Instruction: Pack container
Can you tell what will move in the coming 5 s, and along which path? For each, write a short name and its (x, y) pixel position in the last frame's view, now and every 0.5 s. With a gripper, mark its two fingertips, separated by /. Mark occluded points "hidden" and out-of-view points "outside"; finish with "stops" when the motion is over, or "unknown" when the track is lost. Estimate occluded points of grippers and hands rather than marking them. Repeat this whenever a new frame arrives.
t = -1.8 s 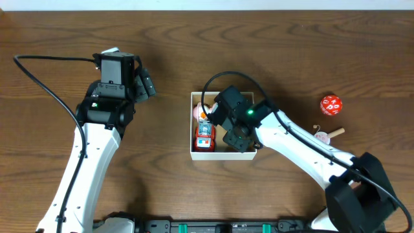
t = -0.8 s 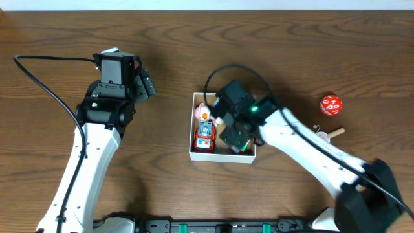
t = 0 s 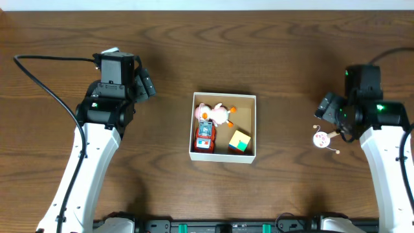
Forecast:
robot's right gripper: (327, 110)/(356, 126) (331, 126)/(352, 145) (334, 126)/(352, 145) (331, 125)/(347, 143) (333, 127)/(346, 142) (332, 126)/(342, 139) (329, 125)/(336, 134) (331, 126)/(337, 132) (334, 124)/(344, 135) (329, 129)/(339, 140) (333, 133)/(336, 137)

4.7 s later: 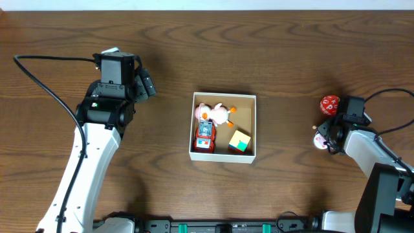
small rattle drum with wooden handle: (325, 138) (326, 140) (320, 131) (282, 118) (254, 111) (245, 114) (241, 118) stops
robot's right gripper: (330, 130)/(338, 139) (333, 133)/(335, 137) (327, 122)/(330, 125) (280, 102)/(283, 102) (247, 103)/(250, 102) (236, 103)/(239, 102) (230, 109)/(245, 103) (258, 102)/(274, 100) (326, 93)/(356, 105) (323, 96)/(354, 108) (317, 98)/(347, 107)

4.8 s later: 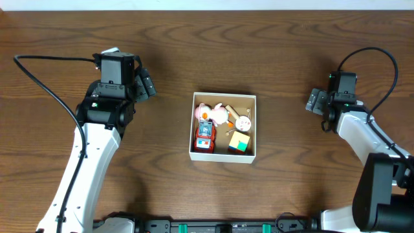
red many-sided die: hidden hidden hidden hidden hidden (245, 100) hidden hidden (239, 124) stops
robot's right gripper: (319, 98)/(349, 108) (318, 99)/(346, 107) (324, 102)/(338, 106) (325, 98)/(332, 99) (267, 86)/(275, 84) (240, 102)/(249, 99) (226, 111)/(247, 101) (238, 101)/(265, 92) (274, 87)/(312, 85) stops

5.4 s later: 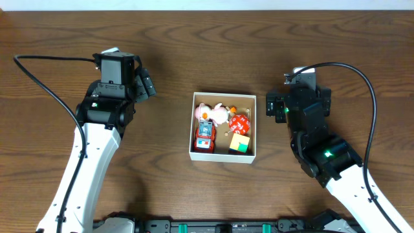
robot's left gripper: (108, 90)/(141, 78) (108, 90)/(141, 78) (108, 90)/(141, 78) (108, 90)/(141, 78) (108, 90)/(141, 78) (108, 90)/(141, 78) (108, 90)/(141, 78) (108, 90)/(141, 78) (108, 90)/(141, 78) (62, 107)/(102, 90) (57, 173)/(93, 160)
robot's right gripper: (276, 88)/(313, 86) (278, 93)/(316, 91) (322, 113)/(368, 115) (341, 149)/(384, 155) (314, 125)/(350, 129) (304, 128)/(337, 130) (300, 129)/(335, 129) stops

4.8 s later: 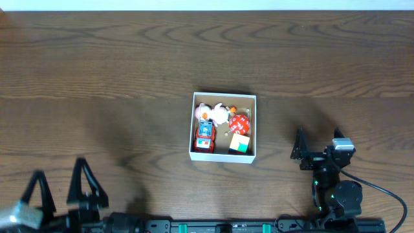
robot's left gripper: (42, 170)/(82, 158) (83, 154)/(114, 139) (98, 141)/(128, 129) (100, 140)/(131, 129) (106, 134)/(139, 130) (109, 133)/(143, 131) stops

